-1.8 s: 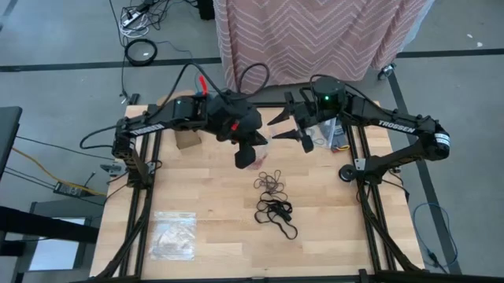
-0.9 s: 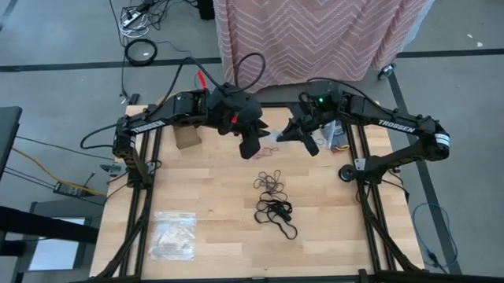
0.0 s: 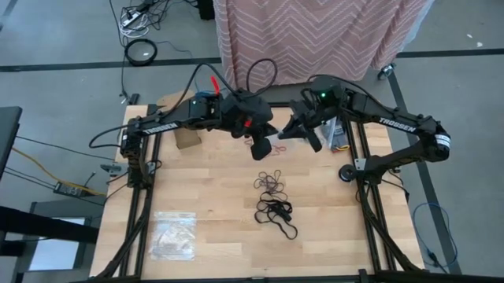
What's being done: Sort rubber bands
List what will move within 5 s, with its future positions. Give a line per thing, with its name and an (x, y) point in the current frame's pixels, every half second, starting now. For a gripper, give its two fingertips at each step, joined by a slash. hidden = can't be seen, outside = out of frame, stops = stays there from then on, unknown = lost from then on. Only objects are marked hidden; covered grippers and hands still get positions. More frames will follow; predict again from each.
clear zip bag with red rubber bands: (267, 141) (265, 141) (267, 141) (269, 142) (267, 138) (261, 128) (260, 122) (283, 124) (309, 128) (311, 129) (313, 127)
robot's left gripper: (277, 132)/(277, 132) (276, 133)/(276, 133) (277, 132)/(277, 132) (278, 131)/(278, 131) (275, 123)/(275, 123) (270, 109)/(270, 109) (265, 106)/(266, 107) (238, 111)/(240, 120) (220, 118)/(222, 127) (216, 132)/(217, 140) (192, 196)/(192, 202)
robot's right gripper: (279, 138)/(279, 137) (280, 133)/(278, 128) (279, 131)/(278, 128) (278, 130)/(278, 129) (279, 131)/(279, 131) (281, 134)/(281, 134) (282, 126)/(282, 126) (296, 121)/(296, 121) (326, 133)/(326, 134) (309, 139)/(314, 139) (279, 163)/(279, 159)

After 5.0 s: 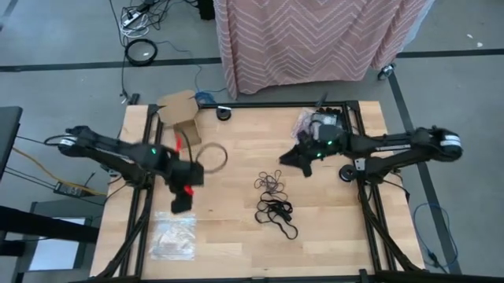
empty clear zip bag: (173, 235) (173, 235) (175, 239) (182, 236) (182, 236) (182, 236) (182, 236) (187, 221) (204, 171) (232, 144) (242, 137)
robot's left gripper: (192, 196)/(192, 202) (187, 217)/(187, 223) (186, 224)/(186, 225) (201, 208)/(201, 208) (196, 206)/(196, 208) (197, 207)/(197, 216) (198, 217)/(198, 218) (199, 210)/(199, 210) (223, 157)/(223, 158) (250, 135)/(250, 135) (260, 128)/(260, 128)
robot's right gripper: (279, 163)/(279, 159) (262, 177)/(261, 172) (261, 174)/(261, 170) (261, 174)/(260, 170) (263, 177)/(262, 173) (263, 177)/(262, 172) (263, 176)/(263, 171) (263, 178)/(262, 173) (258, 155)/(258, 149) (262, 134)/(261, 126) (263, 133)/(263, 128)

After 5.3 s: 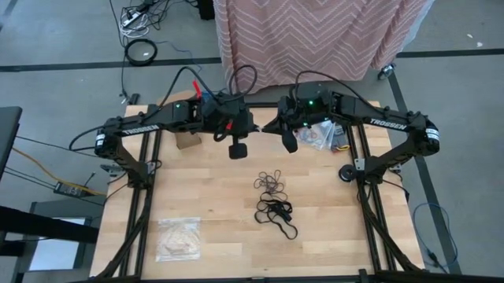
empty clear zip bag: (245, 136) (245, 136) (245, 136) (245, 136) (245, 136) (246, 134) (246, 133) (242, 141) (234, 152) stops
robot's left gripper: (258, 128)/(258, 129) (259, 130)/(259, 131) (260, 128)/(260, 130) (263, 125)/(264, 130) (261, 128)/(261, 132) (257, 117)/(258, 128) (260, 122)/(261, 129) (259, 129)/(259, 129) (254, 132)/(254, 132) (249, 147)/(249, 148) (241, 149)/(241, 156)
robot's right gripper: (263, 130)/(263, 130) (263, 132)/(263, 130) (264, 130)/(264, 130) (264, 130)/(264, 130) (264, 131)/(264, 131) (264, 128)/(264, 128) (264, 128)/(264, 128) (262, 124)/(262, 124) (268, 128)/(268, 128) (267, 138)/(267, 136) (269, 142)/(270, 135)

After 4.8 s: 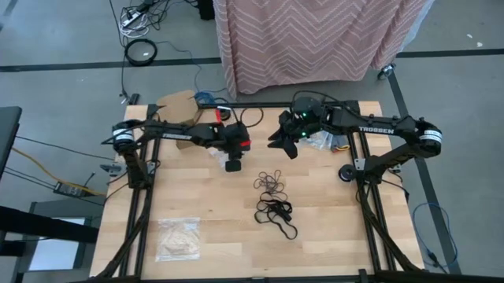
empty clear zip bag: (230, 150) (231, 154) (233, 158) (234, 160) (234, 161) (235, 162) (234, 157) (250, 122) (265, 102) (275, 97) (281, 105)
robot's left gripper: (243, 150)/(243, 155) (236, 146)/(237, 152) (242, 152)/(242, 153) (240, 149)/(240, 150) (251, 159)/(251, 167) (251, 164)/(251, 173) (247, 166)/(247, 167) (263, 127)/(264, 127) (274, 97)/(274, 97) (283, 95)/(283, 95) (290, 98)/(290, 98)
robot's right gripper: (269, 145)/(269, 139) (271, 138)/(272, 132) (271, 148)/(272, 143) (269, 156)/(270, 152) (273, 158)/(274, 154) (275, 158)/(276, 154) (275, 157)/(276, 153) (277, 139)/(277, 135) (280, 121)/(280, 116) (279, 109)/(280, 102) (273, 101)/(274, 99)

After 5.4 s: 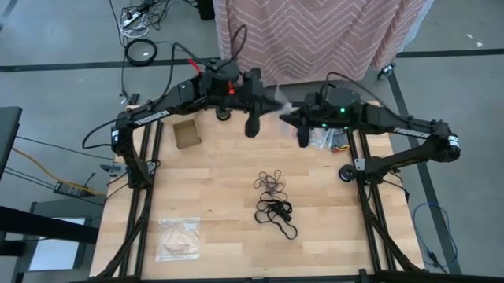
empty clear zip bag: (285, 111) (306, 131) (291, 150) (284, 148) (276, 146) (273, 145) (272, 143) (269, 140) (263, 135) (256, 130) (247, 126)
robot's left gripper: (283, 106)/(283, 108) (274, 118)/(271, 129) (273, 138)/(269, 147) (274, 140)/(272, 144) (270, 142)/(270, 142) (262, 143)/(262, 143) (262, 142)/(262, 142) (265, 141)/(265, 141) (261, 140)/(261, 140) (251, 118)/(251, 118) (237, 105)/(237, 105)
robot's right gripper: (281, 117)/(281, 117) (294, 138)/(294, 138) (282, 153)/(282, 153) (279, 151)/(279, 151) (278, 148)/(278, 148) (272, 143)/(271, 138) (269, 142)/(268, 134) (267, 140)/(267, 136) stops

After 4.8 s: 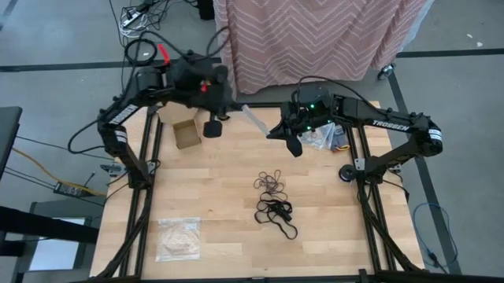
empty clear zip bag: (250, 126) (247, 128) (248, 129) (245, 129) (245, 129) (247, 131) (248, 140) (248, 144) (254, 142) (253, 145) (255, 151)
robot's left gripper: (241, 108)/(241, 108) (245, 122)/(245, 122) (249, 120)/(249, 120) (234, 106)/(233, 112) (235, 105)/(233, 116) (240, 121)/(240, 121) (251, 133)/(251, 133) (250, 148)/(250, 148) (258, 143)/(258, 143) (247, 148)/(247, 149) (244, 145)/(243, 151)
robot's right gripper: (268, 138)/(268, 137) (266, 134)/(266, 134) (269, 136)/(269, 136) (269, 138)/(269, 138) (269, 139)/(269, 139) (268, 136)/(268, 136) (261, 138)/(261, 138) (256, 140)/(256, 140) (254, 147)/(254, 147) (262, 147)/(262, 147) (269, 153)/(269, 153)

